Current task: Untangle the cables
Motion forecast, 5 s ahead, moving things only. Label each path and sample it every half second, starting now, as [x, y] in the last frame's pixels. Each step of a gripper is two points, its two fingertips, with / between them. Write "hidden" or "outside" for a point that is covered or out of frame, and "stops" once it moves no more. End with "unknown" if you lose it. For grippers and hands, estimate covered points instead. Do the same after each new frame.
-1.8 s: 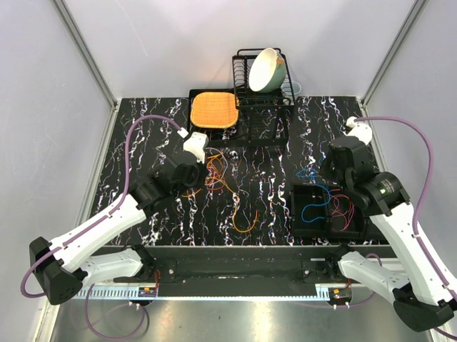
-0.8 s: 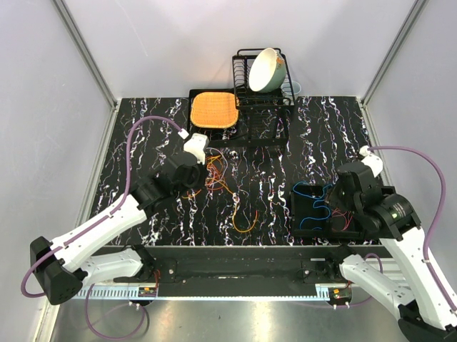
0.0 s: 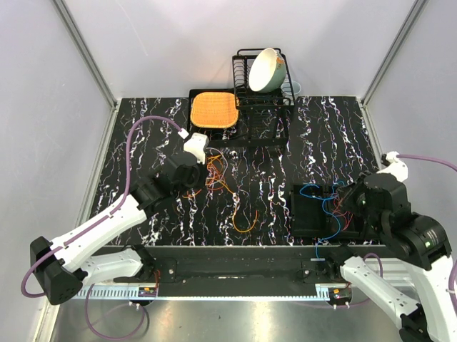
blue cable: [325, 210] [322, 211] [317, 200] [314, 193] [319, 207] [316, 209] [312, 210] stops
yellow cable: [223, 191] [223, 191] [223, 191] [223, 191] [223, 191] [223, 191] [223, 191] [223, 191] [223, 191] [238, 204] [254, 209]
left gripper: [201, 187]/[201, 168] [201, 187]/[202, 168] [201, 187]/[202, 168] [201, 187]/[203, 169] [202, 189]/[205, 172] [203, 191]/[207, 175] [203, 191]/[207, 175] [203, 191]/[207, 176] [204, 188]/[207, 178] [228, 195]/[229, 191] [251, 196]/[252, 193]
right gripper: [336, 194]/[338, 197] [333, 192]/[334, 195] [329, 184]/[330, 187] [329, 185]/[330, 188] [332, 199]/[334, 202] [321, 199]/[323, 202] [307, 194]/[309, 196] [300, 195]/[305, 199] [296, 187]/[309, 199] [281, 173]/[297, 187] [268, 173]/[279, 181]

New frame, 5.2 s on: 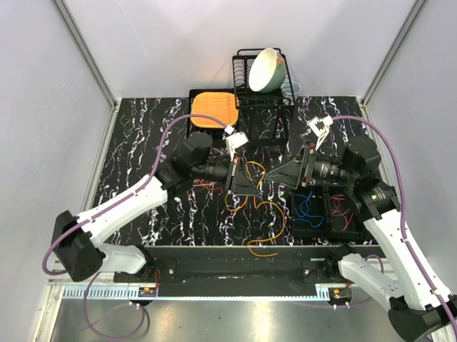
yellow cable: [258, 207] [262, 205] [265, 193] [301, 117] [353, 132] [378, 170] [375, 173] [373, 176] [353, 166] [343, 154] [348, 164]
left gripper: [258, 193]/[258, 190] [263, 191]/[264, 188] [272, 185]/[272, 177] [234, 181]/[225, 154] [215, 195]/[210, 170] [213, 198]/[209, 173] [212, 200]/[209, 175] [212, 202]/[209, 176] [208, 207]/[205, 182] [205, 210]/[202, 185] [204, 210]/[202, 185]
right gripper: [266, 175]/[274, 182] [266, 173]/[268, 177] [272, 149]/[273, 152] [323, 67]/[324, 70] [369, 83]/[370, 86] [399, 121]/[400, 124] [392, 122]/[394, 125] [386, 123]/[387, 125] [367, 129]/[369, 132] [360, 125]/[361, 128] [368, 125]/[370, 128]

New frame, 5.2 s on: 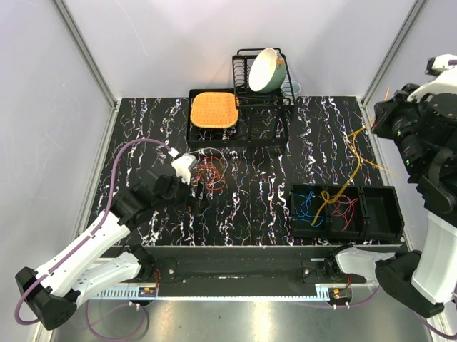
yellow cable: [350, 167] [317, 182] [310, 199] [304, 213] [304, 212] [303, 213] [303, 216] stops
left gripper: [204, 210]/[201, 185] [204, 210]/[201, 185] [204, 210]/[201, 185] [204, 210]/[201, 185] [204, 210]/[201, 185] [204, 210]/[201, 185] [204, 210]/[202, 185] [223, 219]/[227, 195] [273, 244]/[287, 224] [298, 258]/[316, 245] [299, 259]/[316, 248]
right gripper: [371, 125]/[373, 128] [337, 153]/[338, 156] [329, 167]/[330, 170] [328, 187]/[329, 190] [323, 187]/[325, 190] [311, 189]/[314, 191] [302, 188]/[310, 194] [299, 181]/[317, 194] [309, 174]/[327, 187] [323, 164]/[340, 177] [323, 164]/[340, 177]

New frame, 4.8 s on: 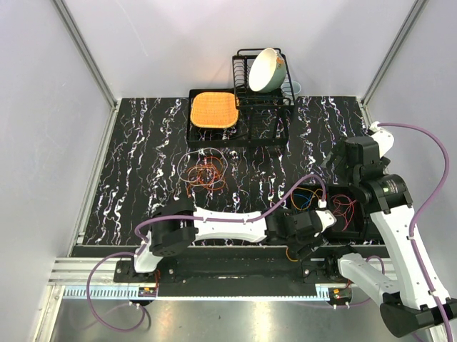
blue cable: [308, 211] [308, 211] [308, 211] [308, 211] [308, 211] [308, 211] [307, 212] [290, 205] [288, 206] [288, 205] [288, 189]
yellow cable: [306, 219] [306, 219] [306, 217] [306, 215] [308, 212] [310, 208] [309, 209] [291, 203] [290, 204] [289, 203] [288, 189]
pink cable: [343, 209] [343, 209] [343, 209] [343, 209] [343, 209] [343, 209] [343, 209] [326, 207] [324, 207] [324, 207] [322, 193]
black three-compartment tray: [346, 212] [346, 212] [346, 212] [346, 212] [346, 212] [346, 212] [344, 212] [327, 209] [324, 209] [324, 209] [323, 195]
left gripper: [298, 259]/[317, 248] [300, 259]/[316, 248] [302, 255]/[309, 250] [305, 247]/[308, 245] [313, 224]/[316, 221] [311, 209]/[314, 207] [300, 208]/[303, 207] [287, 199]/[290, 198] [287, 199]/[290, 198] [286, 198]/[289, 196] [287, 189]/[291, 187]
right gripper: [323, 164]/[340, 177] [323, 165]/[340, 177] [324, 166]/[341, 178] [326, 164]/[342, 177] [330, 157]/[346, 172] [330, 153]/[345, 167] [324, 154]/[341, 167] [317, 167]/[334, 179] [312, 181]/[326, 190] [313, 183]/[319, 187] [310, 169]/[315, 172]

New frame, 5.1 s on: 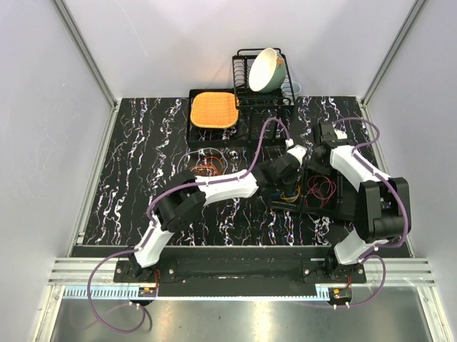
blue cable: [288, 186] [286, 177] stops
yellow cable: [288, 186] [286, 177] stops
white cable: [205, 167] [205, 167] [205, 167] [205, 167] [205, 167] [205, 167] [205, 167] [206, 168] [212, 168] [212, 150] [210, 154]
thin brown cable: [204, 170] [204, 170] [204, 170] [204, 170] [204, 170] [204, 170] [204, 170] [204, 170] [207, 166] [215, 132] [208, 148]
black three-compartment tray: [323, 192] [320, 184] stops
left gripper: [288, 187]/[291, 185] [287, 181]/[297, 175] [270, 178]/[285, 167] [229, 169]/[243, 159] [203, 166]/[217, 157] [200, 172]/[213, 164] [196, 177]/[209, 170] [194, 181]/[205, 176] [195, 172]/[198, 170] [193, 115]/[196, 114] [197, 140]/[197, 137]
right gripper: [309, 166]/[314, 169] [307, 154]/[317, 159] [309, 147]/[325, 157] [310, 147]/[326, 156] [310, 146]/[327, 156] [309, 147]/[325, 157] [307, 147]/[324, 158] [306, 148]/[323, 158] [305, 147]/[321, 158] [295, 142]/[309, 154] [265, 148]/[279, 159]

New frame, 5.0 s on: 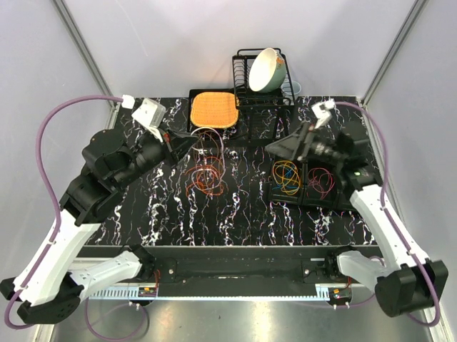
white cable: [210, 154] [215, 157] [218, 157] [222, 142] [256, 121] [287, 110] [330, 125] [352, 146] [362, 151] [358, 163] [348, 169]
orange cable: [206, 177] [208, 179] [208, 179] [219, 177] [232, 180] [236, 181] stops
thin brown cable: [208, 148] [213, 152] [215, 152] [207, 158] [211, 187] [213, 196] stops
left gripper: [197, 140]/[197, 137] [206, 142]/[206, 139] [209, 142]/[209, 139] [188, 162]/[194, 149] [196, 181]/[200, 161] [202, 180]/[202, 157] [189, 191]/[189, 166] [184, 199]/[184, 173] [188, 202]/[188, 176] [192, 204]/[192, 177] [193, 204]/[194, 178]
right gripper: [266, 148]/[280, 158] [232, 167]/[239, 177] [226, 165]/[229, 168] [241, 118]/[242, 120] [270, 78]/[271, 81] [307, 62]/[309, 65] [337, 88]/[339, 90] [350, 109]/[352, 112] [357, 120]/[359, 122] [355, 134]/[357, 136] [345, 140]/[347, 143]

